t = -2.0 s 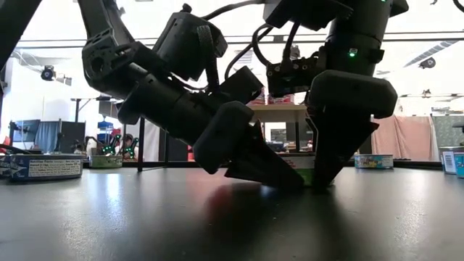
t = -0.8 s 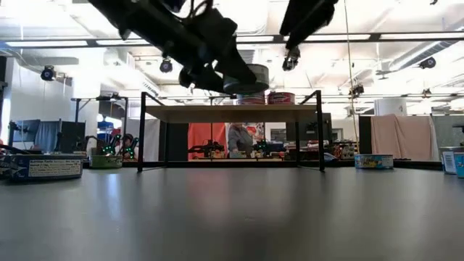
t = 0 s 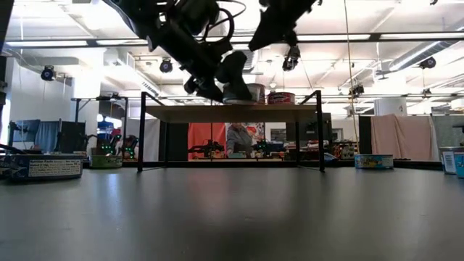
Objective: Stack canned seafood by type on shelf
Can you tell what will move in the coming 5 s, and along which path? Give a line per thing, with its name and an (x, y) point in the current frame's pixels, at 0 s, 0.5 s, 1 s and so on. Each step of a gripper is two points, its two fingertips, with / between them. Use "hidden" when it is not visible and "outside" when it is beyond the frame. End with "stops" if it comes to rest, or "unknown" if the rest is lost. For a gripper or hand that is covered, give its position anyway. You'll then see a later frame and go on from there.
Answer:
green tuna can: (241, 94) (242, 95) (250, 97) (273, 97) (283, 99) (288, 99) stops
left gripper: (251, 99)/(228, 102) (251, 99)/(228, 104) (248, 100)/(227, 106) (240, 77)/(221, 88) (231, 9)/(217, 34) outside outside outside outside outside outside
right gripper: (252, 51)/(249, 48) (237, 83)/(234, 84) (246, 88)/(244, 88) (270, 88)/(268, 88) (281, 93)/(278, 93) (286, 93)/(283, 93) (288, 87)/(285, 87) (311, 67)/(308, 66) (417, 84)/(414, 82) (463, 96)/(462, 94) (463, 107)/(460, 104)

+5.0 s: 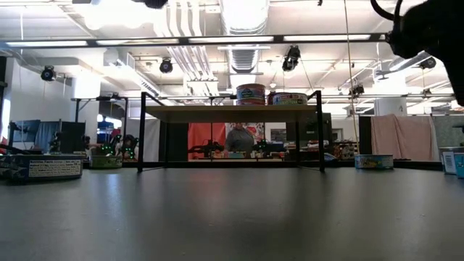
left gripper: outside (96, 130)/(81, 125) (48, 134)/(41, 129) (0, 138)/(0, 132) outside (41, 101)/(29, 96) (49, 104)/(42, 101) (86, 68)/(81, 66) outside outside outside
right gripper: (463, 107)/(460, 104) (452, 108)/(447, 106) (452, 112)/(447, 110) (455, 115)/(449, 114) (455, 115)/(449, 114) (449, 115)/(443, 114) (435, 111)/(429, 110) (398, 89)/(393, 87) (374, 80)/(369, 78) (367, 90)/(363, 88) (367, 90)/(363, 89)

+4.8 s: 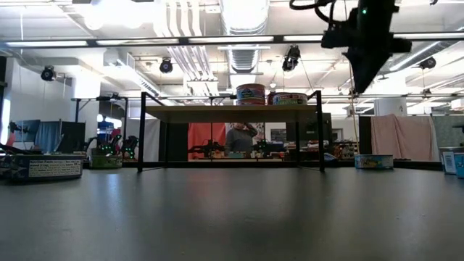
green tuna can: hidden hidden hidden hidden hidden hidden hidden (385, 163) (381, 165) (319, 167) (204, 170)
blue seafood can: (374, 162) (374, 162) (374, 162) (374, 162) (374, 162) (374, 162) (374, 162) (370, 163) (349, 165) (257, 167) (192, 167)
right gripper: (360, 94)/(357, 92) (376, 86)/(373, 84) (373, 111)/(369, 110) (370, 136)/(366, 136) (368, 157)/(363, 157) (368, 157)/(363, 157) (371, 156)/(364, 156) (379, 155)/(365, 155) (380, 154)/(377, 154) (317, 154)/(312, 154) (196, 154)/(191, 153)

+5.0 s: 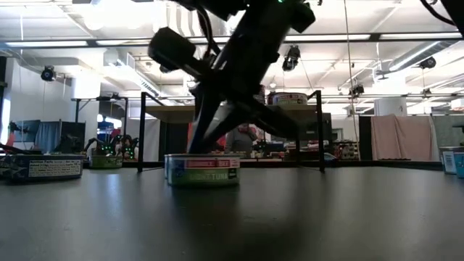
green tuna can: (204, 170) (203, 170) (203, 170) (203, 170) (203, 170) (206, 170) (214, 168) (218, 163) (221, 127) (238, 94) (259, 74)
left gripper: outside outside outside (140, 130)/(136, 139) (151, 193)/(146, 180) (180, 189)/(173, 178) (218, 183)/(204, 176) (234, 174)/(215, 170) (247, 130)/(221, 137) (260, 94)/(235, 106) (274, 74)/(251, 84)
right gripper: (196, 154)/(191, 153) (249, 62)/(246, 60) (324, 62)/(312, 65) (387, 99)/(362, 107) (354, 154)/(326, 152) (295, 185)/(275, 175) (265, 179)/(252, 172) (268, 173)/(257, 169) (269, 138)/(263, 136) (285, 99)/(279, 97) (306, 70)/(298, 67)

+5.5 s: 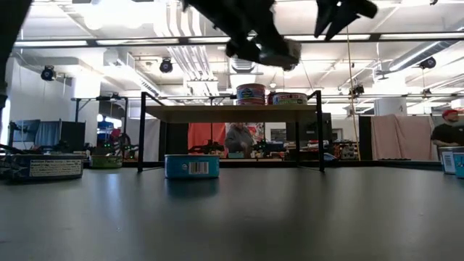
green tuna can: (280, 54) (293, 68) (297, 74) (289, 74) (285, 79) (290, 77) (291, 82) (288, 86) (290, 82) stops
left gripper: (289, 53)/(268, 63) (299, 67)/(280, 77) (300, 74)/(283, 84) (291, 74)/(277, 84) (289, 80)/(273, 87) (297, 78)/(277, 84) (300, 83)/(275, 89) (299, 90)/(271, 94) (301, 85)/(274, 94) stops
right gripper: (326, 41)/(316, 37) (317, 44)/(310, 40) (307, 45)/(303, 41) (296, 52)/(292, 49) (292, 64)/(288, 61) (293, 64)/(289, 61) (284, 67)/(281, 63) (286, 76)/(282, 74) (291, 75)/(286, 74) (294, 75)/(290, 74) (297, 76)/(293, 75)

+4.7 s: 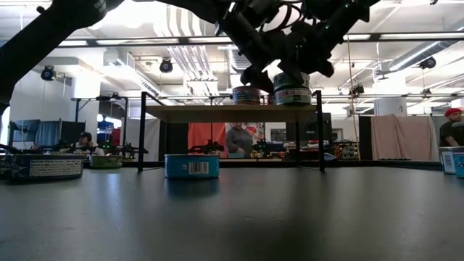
left gripper: (302, 83)/(276, 94) (299, 85)/(273, 94) (279, 66)/(263, 77) (281, 73)/(268, 83) (288, 77)/(275, 86) (289, 79)/(278, 86) (285, 81)/(275, 86) (281, 84)/(272, 87) (278, 86)/(269, 87) (273, 79)/(265, 81) (275, 80)/(265, 82)
right gripper: (295, 75)/(291, 75) (298, 76)/(294, 75) (299, 78)/(295, 76) (302, 73)/(299, 72) (313, 75)/(309, 73) (315, 89)/(312, 86) (313, 89)/(310, 87) (311, 89)/(308, 87) (306, 74)/(303, 71) (311, 78)/(308, 75) (310, 82)/(307, 80)

